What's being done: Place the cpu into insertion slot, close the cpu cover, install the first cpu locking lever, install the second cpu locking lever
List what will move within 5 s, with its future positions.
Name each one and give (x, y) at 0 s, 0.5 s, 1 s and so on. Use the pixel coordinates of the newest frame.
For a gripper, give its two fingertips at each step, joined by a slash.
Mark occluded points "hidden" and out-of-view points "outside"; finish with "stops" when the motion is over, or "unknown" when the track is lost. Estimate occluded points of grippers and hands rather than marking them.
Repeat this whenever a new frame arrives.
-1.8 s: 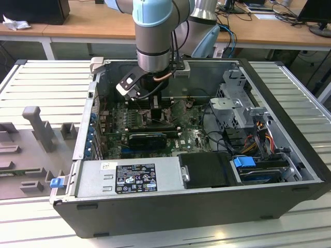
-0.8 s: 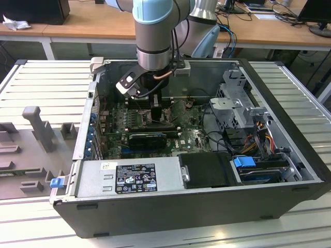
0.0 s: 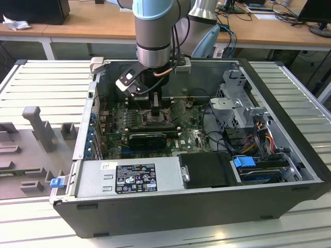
gripper: (156, 117)/(155, 115) (156, 115)/(156, 115) (159, 112)/(159, 112) (160, 110)/(160, 110) (160, 109)/(160, 108) (160, 108)/(160, 107) (160, 107)/(160, 107) (163, 107)/(163, 107) (165, 107)/(165, 107) (167, 107)/(167, 107) (168, 107)/(168, 107)

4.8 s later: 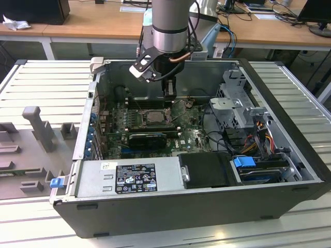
metal CPU socket cover: (177, 111) (177, 111) (177, 111) (177, 111) (177, 111) (177, 111) (175, 110) (172, 110) (170, 110) (167, 109) (165, 110)
gripper: (168, 107)/(168, 107) (170, 107)/(170, 107) (171, 104)/(171, 104) (177, 104)/(177, 104) (181, 104)/(181, 104) (187, 104)/(187, 104) (193, 105)/(192, 105) (190, 108)/(190, 107) (179, 108)/(179, 108) (171, 108)/(171, 108) (169, 109)/(169, 109)

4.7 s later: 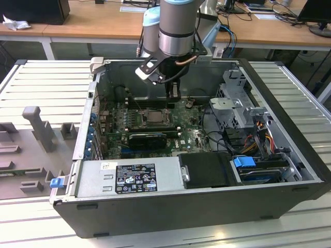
metal CPU socket cover: (167, 109) (163, 111) (160, 114) (157, 116) stops
gripper: (170, 109)/(170, 108) (168, 111)/(168, 110) (164, 112)/(164, 112) (161, 112)/(161, 112) (159, 112)/(159, 112) (158, 112)/(158, 112) (158, 112)/(158, 111) (158, 110)/(158, 110) (159, 108)/(158, 108) stops

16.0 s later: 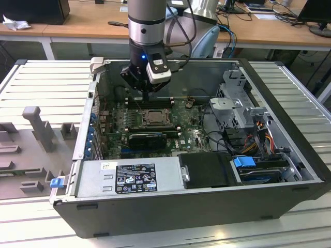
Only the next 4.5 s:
metal CPU locking lever: (136, 102) (136, 102) (136, 102) (136, 102) (136, 102) (136, 102) (138, 102) (140, 101) (143, 101) (150, 104)
gripper: (146, 102)/(146, 102) (146, 103)/(145, 103) (133, 103)/(133, 103) (128, 103)/(128, 103) (127, 101)/(127, 101) (127, 100)/(127, 100) (133, 100)/(133, 100) (135, 100)/(135, 100) (139, 99)/(139, 99) (145, 100)/(145, 100)

